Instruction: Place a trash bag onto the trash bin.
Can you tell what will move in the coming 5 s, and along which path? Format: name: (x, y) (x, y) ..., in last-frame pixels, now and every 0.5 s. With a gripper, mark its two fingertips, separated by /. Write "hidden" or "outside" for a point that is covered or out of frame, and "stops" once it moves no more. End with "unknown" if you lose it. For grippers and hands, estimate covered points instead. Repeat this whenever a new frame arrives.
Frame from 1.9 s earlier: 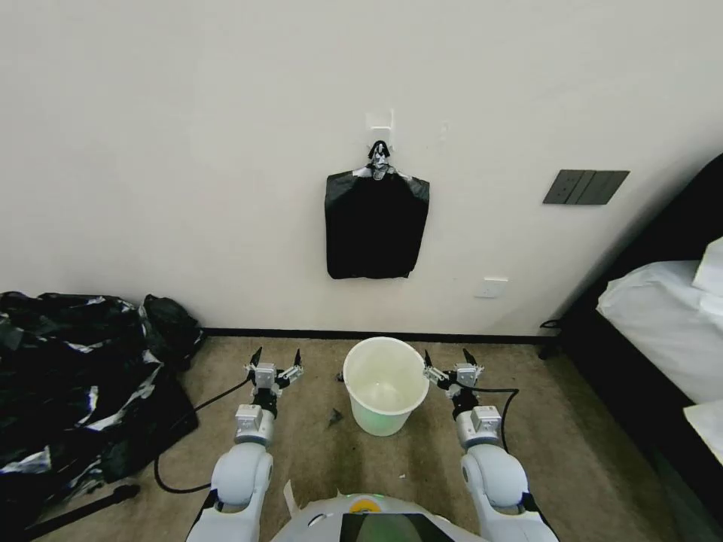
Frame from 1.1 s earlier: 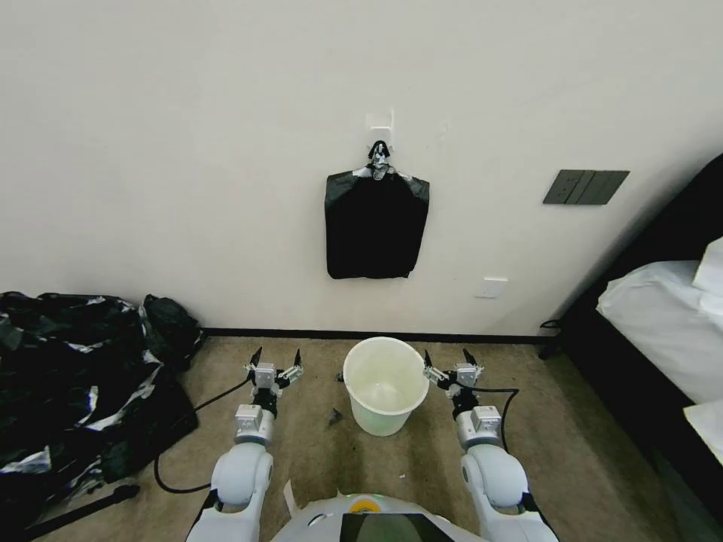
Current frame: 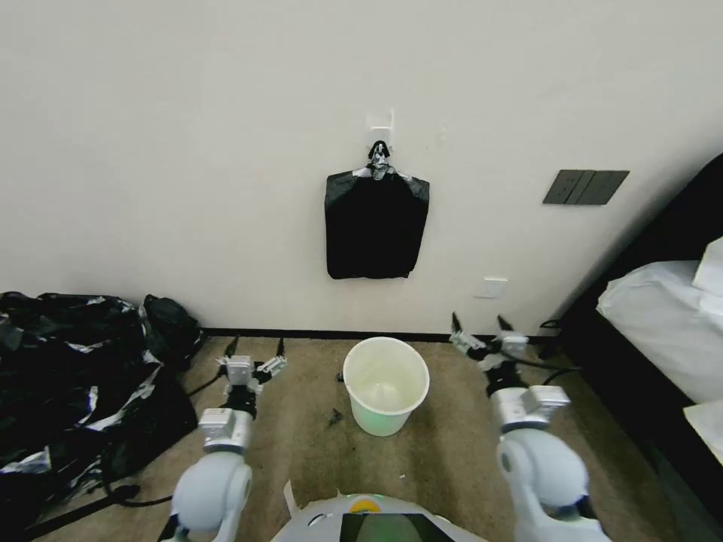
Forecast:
robot's left gripper: (238, 337)/(281, 337) (214, 326)/(266, 325) (219, 330)/(269, 331) (217, 333)/(267, 334) (214, 340)/(265, 342) (210, 340)/(263, 342) (209, 340)/(262, 341) (214, 339)/(267, 342) (214, 339)/(267, 342) stops
robot's right gripper: (500, 315)/(456, 312) (506, 304)/(460, 301) (491, 313)/(448, 313) (458, 293)/(437, 275) (399, 229)/(405, 193) (380, 198)/(382, 159) (378, 187)/(378, 153) (382, 170)/(382, 155) (377, 163)/(377, 163) (378, 185)/(378, 184) (377, 176)/(375, 161)

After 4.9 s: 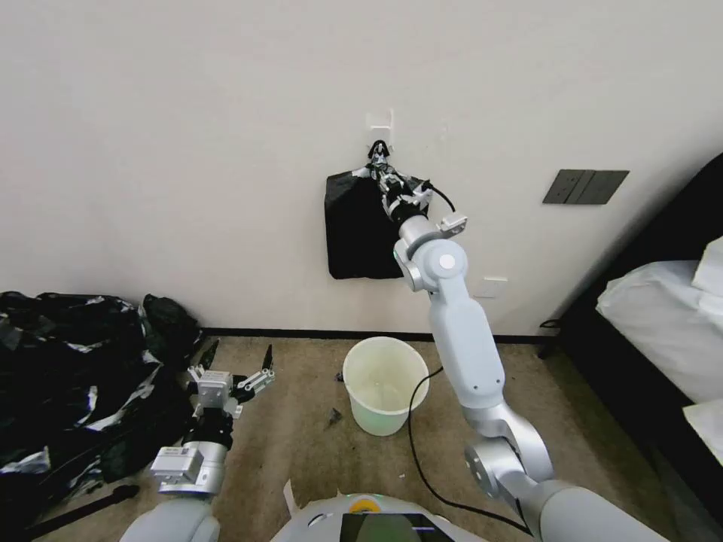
robot's right gripper: (378, 175)/(377, 163) (379, 186)/(375, 154) (378, 176)/(374, 148) (377, 164)/(376, 156) (374, 162)/(374, 162) (380, 189)/(380, 189) (380, 231)/(380, 231) (379, 259)/(379, 259) (381, 281)/(381, 281) (385, 297)/(384, 297) (381, 282)/(381, 282)

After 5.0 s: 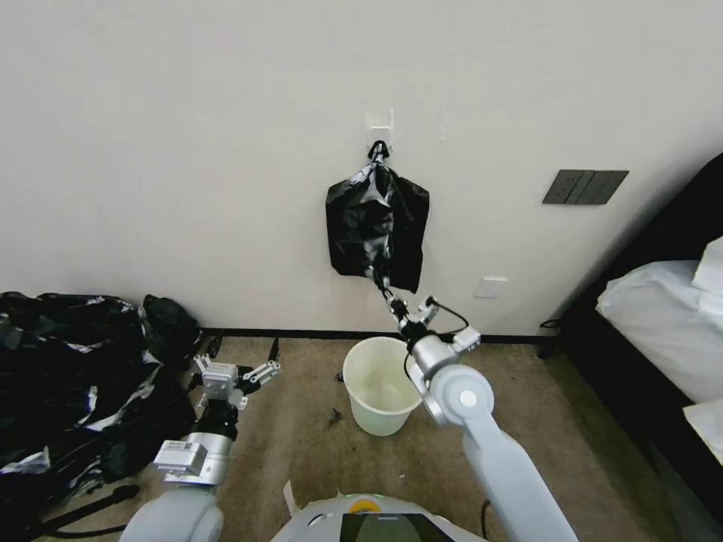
robot's left gripper: (225, 330)/(277, 336) (239, 299)/(290, 313) (263, 245)/(308, 268) (312, 216)/(350, 244) (348, 202)/(382, 230) (348, 211)/(375, 234) (357, 217)/(367, 224) (349, 214)/(350, 214) (341, 211)/(341, 211) (343, 215)/(344, 215) (339, 211)/(339, 211)
robot's right gripper: (381, 282)/(381, 282) (368, 262)/(368, 262) (361, 269)/(361, 268) (359, 270)/(359, 270) (362, 270)/(361, 270) (367, 270)/(367, 270) (369, 269)/(369, 269) (371, 274)/(368, 273) (407, 246)/(383, 246) (408, 195)/(369, 221) (397, 201)/(366, 228)

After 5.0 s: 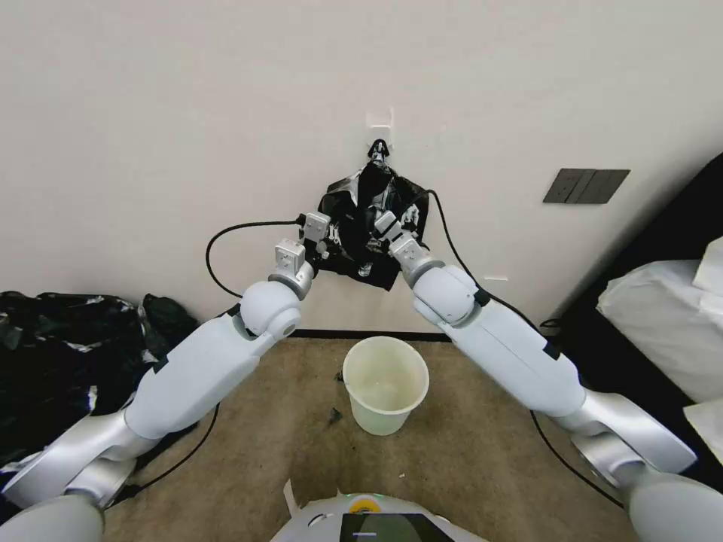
black plastic trash bag: (369, 227) (370, 226) (371, 226) (371, 228) (370, 230) (375, 230) (380, 229) (381, 239) (387, 277) (387, 327) (385, 333)
robot's left gripper: (339, 211)/(339, 211) (342, 211)/(342, 211) (343, 212)/(343, 212) (328, 204)/(328, 204) (323, 206)/(323, 206) (329, 202)/(329, 202) (336, 196)/(336, 196) (339, 233)/(339, 233) (337, 263)/(337, 263) (344, 291)/(344, 291) (342, 279)/(342, 279)
robot's right gripper: (397, 201)/(366, 228) (388, 209)/(371, 224) (384, 214)/(383, 215) (399, 214)/(398, 214) (407, 214)/(407, 214) (409, 202)/(409, 202) (421, 188)/(421, 188) (425, 225)/(425, 225) (437, 251)/(437, 251) (426, 287)/(426, 287) (410, 283)/(410, 283)

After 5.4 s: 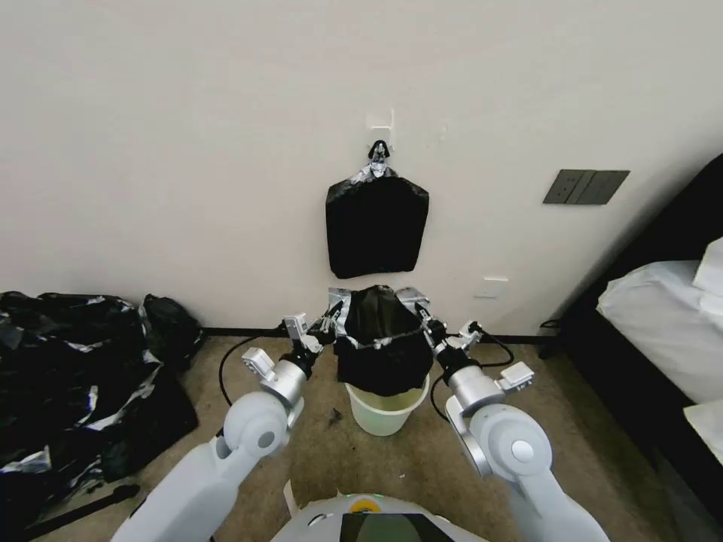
black plastic trash bag: (383, 338) (382, 348) (383, 359) (382, 370) (382, 380) (383, 390) (383, 397) stops
robot's left gripper: (342, 301)/(342, 301) (339, 323)/(339, 323) (334, 352)/(334, 352) (330, 366)/(330, 366) (332, 391)/(332, 391) (338, 399)/(339, 399) (342, 397)/(342, 397) (347, 394)/(347, 394) (348, 392)/(348, 392) (349, 396)/(351, 396) (332, 405)/(350, 404)
robot's right gripper: (418, 304)/(418, 304) (426, 329)/(426, 329) (430, 359)/(430, 359) (428, 377)/(428, 377) (425, 401)/(425, 401) (430, 411)/(430, 411) (428, 403)/(427, 403) (425, 394)/(425, 394) (421, 395)/(421, 395) (425, 398)/(421, 394) (440, 410)/(424, 392)

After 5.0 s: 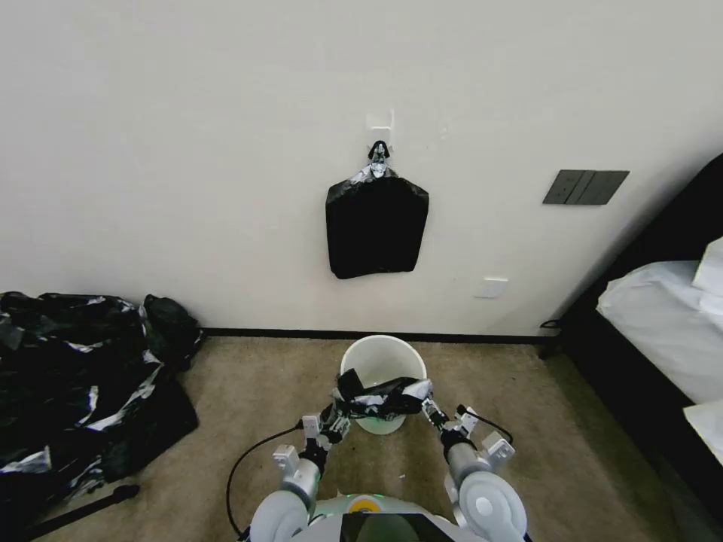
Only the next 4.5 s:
black plastic trash bag: (381, 397) (385, 399) (389, 401) (389, 401) (389, 401) (388, 400) (383, 395) (361, 371) (356, 366) (351, 373)
pale green trash bin: (383, 382) (384, 382) (384, 383) (384, 383) (384, 383) (384, 383) (383, 379) (382, 363) (382, 365) (382, 375)
robot's left gripper: (332, 405)/(350, 404) (319, 404)/(352, 405) (311, 373)/(346, 376) (271, 319)/(314, 326) (260, 310)/(305, 320) (257, 305)/(304, 315) (262, 308)/(308, 317) (269, 313)/(314, 322) (265, 315)/(310, 322) (223, 308)/(269, 307)
robot's right gripper: (440, 410)/(424, 392) (458, 412)/(430, 390) (471, 364)/(439, 350) (424, 306)/(398, 317) (405, 318)/(388, 335) (399, 336)/(387, 349) (392, 340)/(388, 344) (404, 329)/(403, 329) (416, 333)/(415, 333) (416, 357)/(414, 356)

